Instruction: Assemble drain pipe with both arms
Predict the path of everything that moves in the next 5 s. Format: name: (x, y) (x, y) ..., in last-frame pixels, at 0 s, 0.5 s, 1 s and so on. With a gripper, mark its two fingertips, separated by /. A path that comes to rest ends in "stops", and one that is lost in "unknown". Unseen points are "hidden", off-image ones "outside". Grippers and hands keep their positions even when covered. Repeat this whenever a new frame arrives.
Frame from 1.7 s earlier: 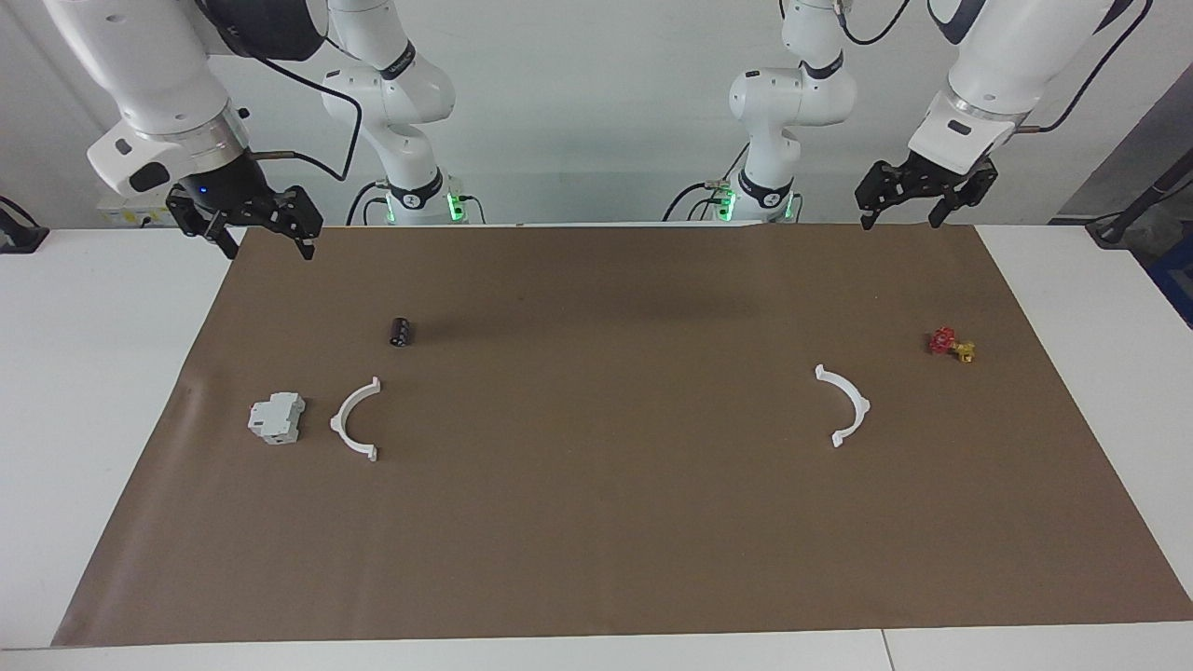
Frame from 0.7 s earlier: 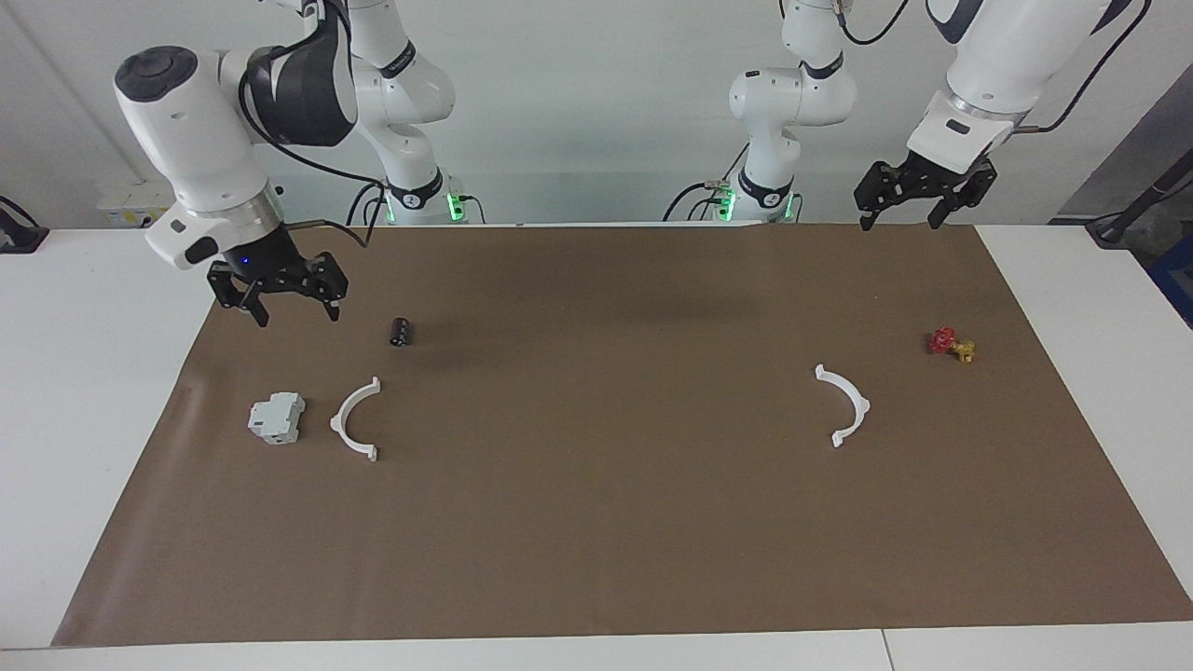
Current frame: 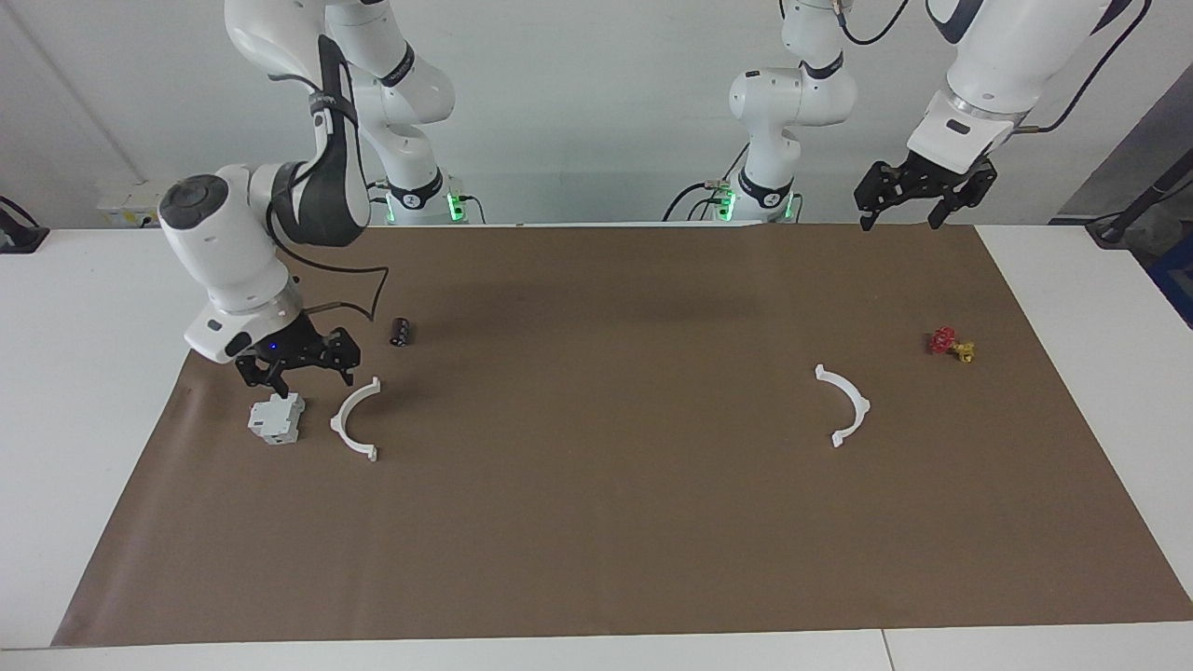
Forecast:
white half-ring pipe clamp: (354, 417) (354, 417) (355, 416) (388, 411) (500, 396) (590, 391) (617, 393) stops
robot's left gripper: (871, 224)/(935, 221) (871, 225)/(935, 221) (877, 225)/(940, 221) (877, 225)/(940, 221) (877, 225)/(940, 221) (877, 225)/(940, 221) (877, 225)/(940, 221) (877, 225)/(940, 221) (901, 262)/(962, 256) (875, 341)/(931, 335) (864, 368)/(913, 360)
robot's right gripper: (299, 423)/(356, 408) (307, 423)/(358, 408) (323, 428)/(345, 421) (346, 425)/(358, 422) (478, 402)/(490, 400) (573, 393)/(584, 393) (603, 391)/(614, 391) (602, 392)/(613, 392) (527, 397)/(573, 401) (359, 372)/(422, 377) (260, 304)/(327, 304)

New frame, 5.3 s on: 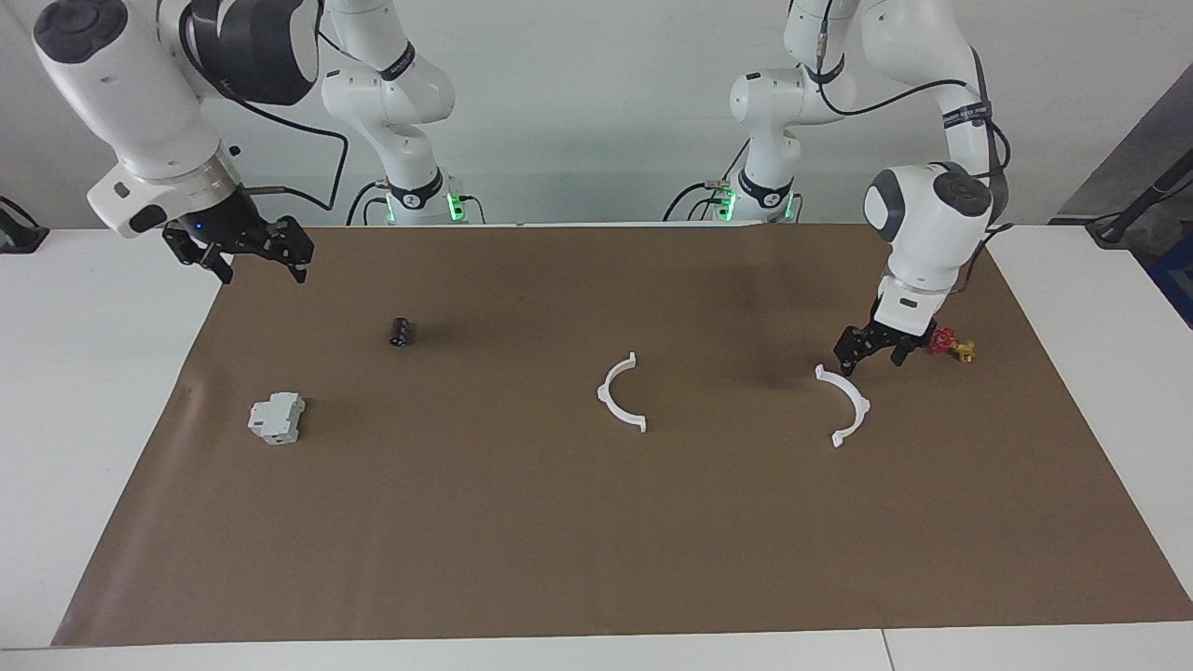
white half-ring pipe clamp: (844, 404) (844, 404) (844, 405) (843, 406) (835, 408) (787, 403) (673, 396) (660, 398) (667, 391) (660, 389) (657, 388)
robot's left gripper: (846, 377)/(892, 365) (829, 398)/(870, 383) (834, 397)/(875, 381) (830, 400)/(865, 387) (846, 396)/(850, 394) (788, 396)/(791, 395) (676, 388)/(679, 387) (673, 386)/(676, 384) (671, 380)/(674, 378) (663, 374)/(665, 372) (662, 375)/(665, 373)

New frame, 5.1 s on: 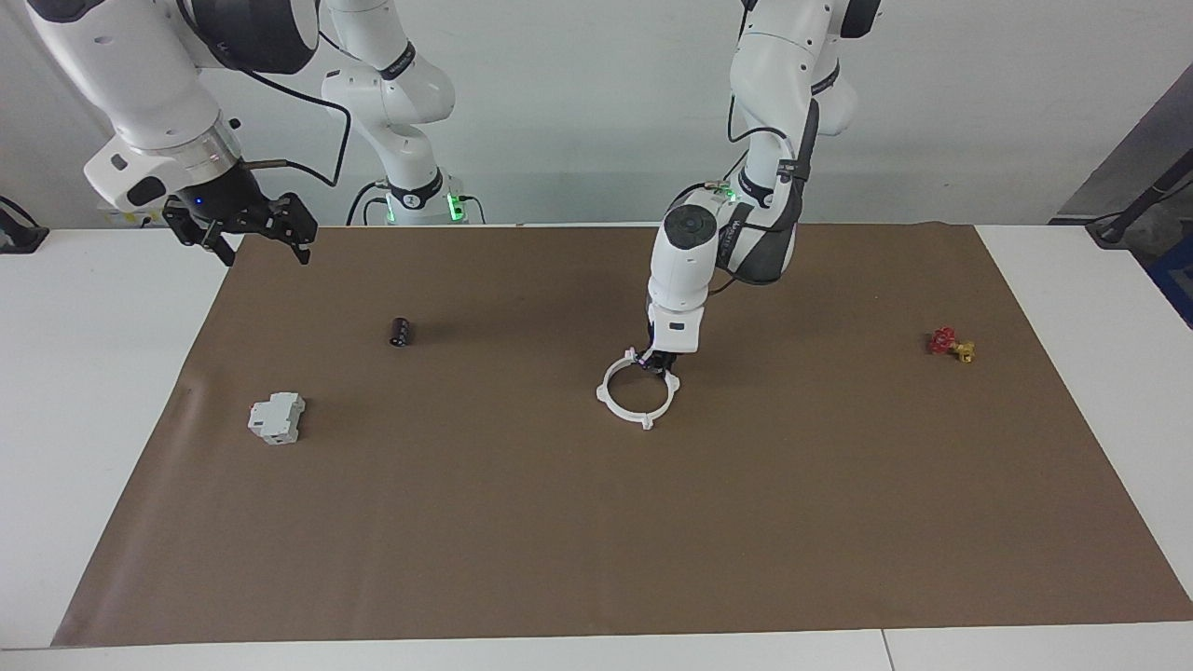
robot's left gripper: (662, 376)/(664, 374) (659, 377)/(663, 374) (647, 384)/(678, 360) (725, 347)/(767, 323) (857, 300)/(913, 291) (904, 279)/(967, 282) (874, 269)/(938, 273) (867, 248)/(933, 250) (873, 249)/(938, 248) stops

